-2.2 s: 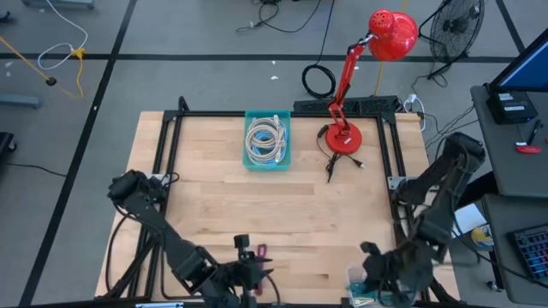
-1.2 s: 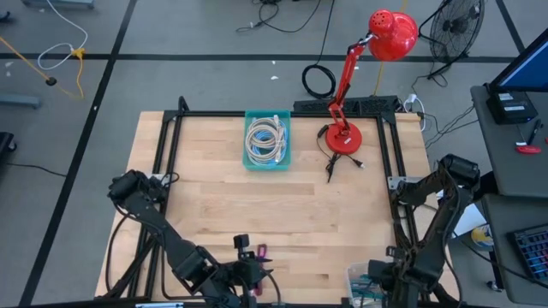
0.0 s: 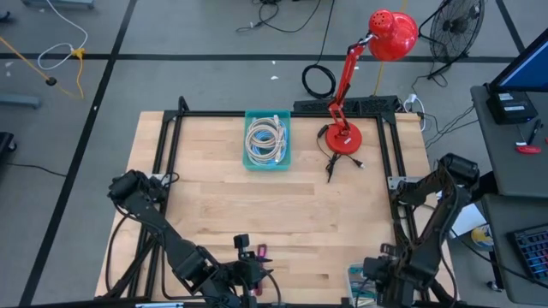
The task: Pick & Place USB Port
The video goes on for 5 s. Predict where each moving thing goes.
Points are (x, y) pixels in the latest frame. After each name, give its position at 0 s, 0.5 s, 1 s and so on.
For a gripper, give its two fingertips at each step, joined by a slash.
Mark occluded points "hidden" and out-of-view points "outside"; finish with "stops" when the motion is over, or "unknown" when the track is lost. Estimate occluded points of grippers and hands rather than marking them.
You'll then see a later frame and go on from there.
pink coiled USB cable: (260, 269) (260, 269) hidden (260, 269) (260, 269) (260, 269) hidden (260, 269) (260, 269) (258, 257) (256, 242)
robot's left gripper: (273, 261)/(274, 270) (269, 260)/(271, 269) (259, 266)/(263, 271) (268, 291)/(271, 296) outside outside (252, 265)/(265, 279) (249, 264)/(263, 276) (253, 264)/(266, 275) (257, 269)/(261, 272) (269, 242)/(269, 243)
robot's right gripper: (380, 287)/(381, 276) outside (313, 266)/(313, 256) (313, 254)/(315, 244) stops

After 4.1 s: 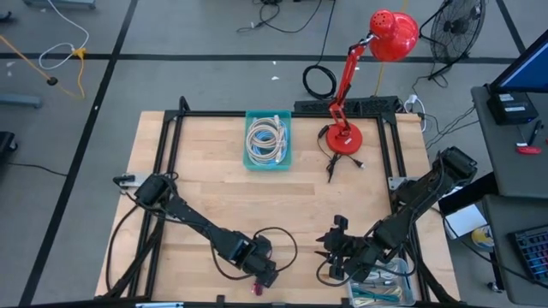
pink coiled USB cable: (260, 269) (258, 254) (255, 239) (257, 230) (276, 246) (283, 253) (285, 255) (287, 259) (340, 267) (357, 277) (366, 288)
robot's left gripper: (253, 266)/(266, 277) (260, 270)/(261, 271) (263, 232)/(264, 233) (263, 233)/(263, 234) (287, 251)/(287, 252) (286, 251)/(286, 252) (286, 254)/(287, 255) (281, 263)/(282, 275) (275, 263)/(275, 277) (277, 256)/(279, 270) (275, 259)/(277, 273)
robot's right gripper: (315, 252)/(316, 242) (315, 252)/(316, 242) (306, 254)/(307, 243) (290, 258)/(289, 244) (287, 258)/(285, 245) (288, 259)/(286, 246) (287, 253)/(287, 253) (288, 257)/(288, 256) (336, 263)/(336, 263) (374, 282)/(374, 282) (383, 285)/(383, 285)

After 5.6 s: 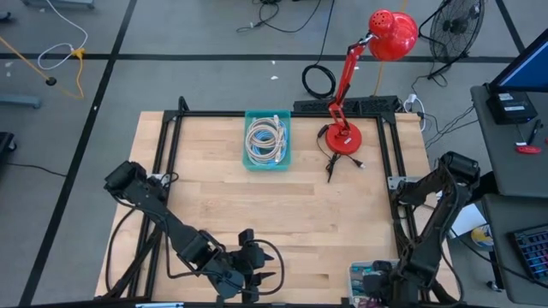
robot's right gripper: outside (383, 300)/(383, 300) (378, 305)/(378, 297) (339, 281)/(334, 271) (315, 177)/(315, 177) (313, 167)/(313, 167) (333, 183)/(333, 183) (339, 194)/(339, 194) stops

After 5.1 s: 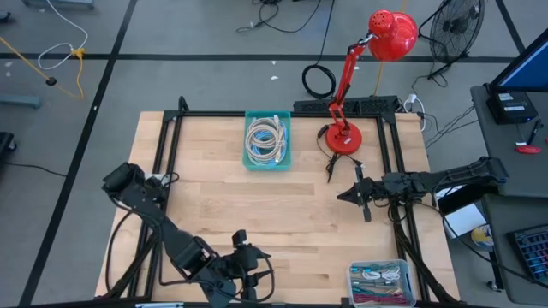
robot's left gripper: (272, 257)/(275, 270) (276, 251)/(278, 265) (276, 250)/(279, 264) (276, 243)/(278, 256) (265, 220)/(266, 221) (254, 200)/(254, 200) (235, 199)/(235, 199) (235, 192)/(235, 192) (223, 191)/(223, 191) (215, 187)/(215, 187) (216, 177)/(216, 177)
robot's right gripper: (339, 198)/(339, 198) (341, 194)/(341, 194) (346, 189)/(346, 189) stops

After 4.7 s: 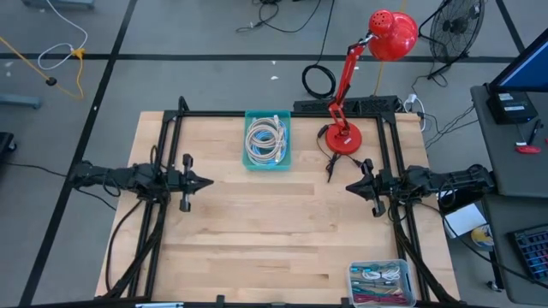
robot's left gripper: (214, 183)/(214, 183) (216, 173)/(216, 173) stops

